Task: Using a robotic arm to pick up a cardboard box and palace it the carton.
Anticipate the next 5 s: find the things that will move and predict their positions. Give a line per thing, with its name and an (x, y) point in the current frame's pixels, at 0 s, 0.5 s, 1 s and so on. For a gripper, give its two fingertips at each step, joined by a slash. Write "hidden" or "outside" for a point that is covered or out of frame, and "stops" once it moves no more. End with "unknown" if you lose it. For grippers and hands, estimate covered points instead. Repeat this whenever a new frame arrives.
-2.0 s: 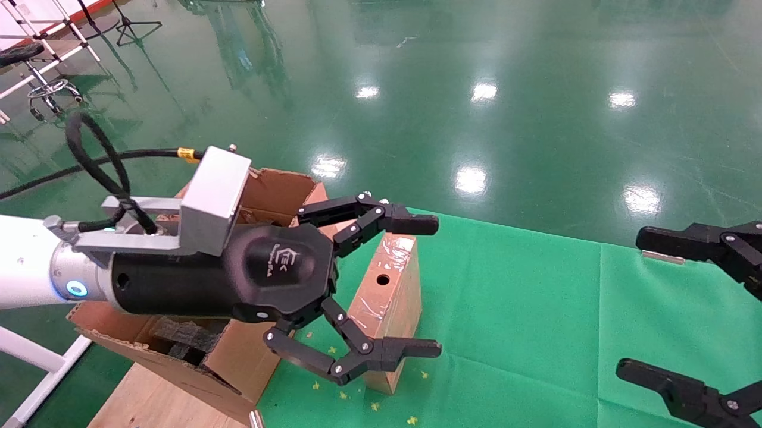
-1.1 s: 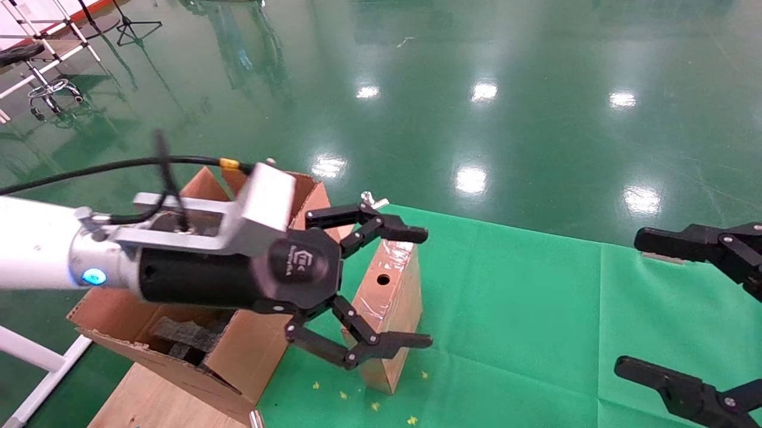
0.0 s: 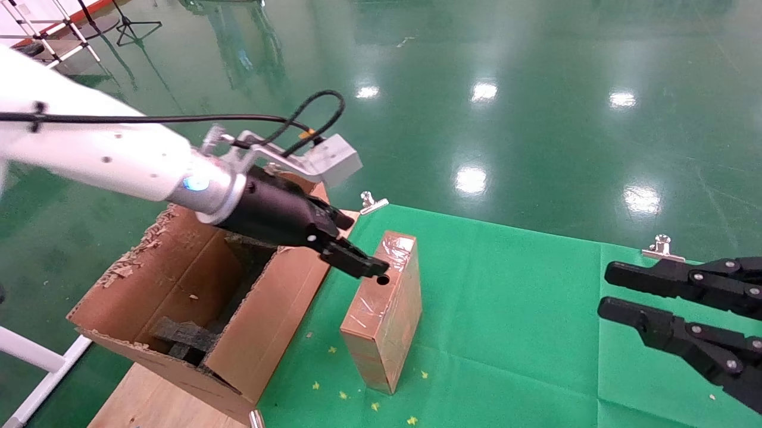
small taped cardboard box: (383, 313) (383, 313) (383, 313) (383, 313) (384, 313) (358, 293) (239, 182) (204, 194) (189, 237) (177, 273) (177, 279)
robot's left gripper: (394, 271)/(370, 233) (414, 290)/(382, 256) (414, 303)/(383, 267) (414, 302)/(384, 266) (413, 302)/(387, 272) (396, 267)/(382, 251) (270, 155)/(259, 144) (186, 199)/(174, 190) (179, 228)/(169, 221) (180, 256)/(170, 251) (175, 262)/(165, 257)
robot's right gripper: (721, 348)/(726, 307) (719, 330)/(721, 321) (720, 329)/(720, 322) (720, 332)/(721, 319) (722, 352)/(728, 304) (738, 384)/(748, 285) (755, 407)/outside stops

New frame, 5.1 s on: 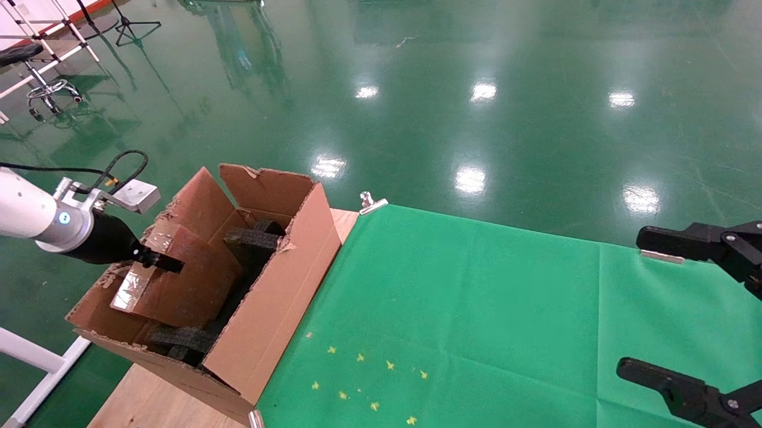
small taped cardboard box: (177, 281) (227, 302) stops
robot's left gripper: (175, 262)/(165, 257) (180, 261)/(161, 252) (199, 222)/(170, 206) (207, 215)/(175, 195) (269, 224)/(245, 200) (337, 241)/(318, 207) (389, 265)/(376, 215) (428, 311)/(423, 228) (435, 352)/(437, 239) (434, 343)/(435, 236) (434, 341)/(434, 236)

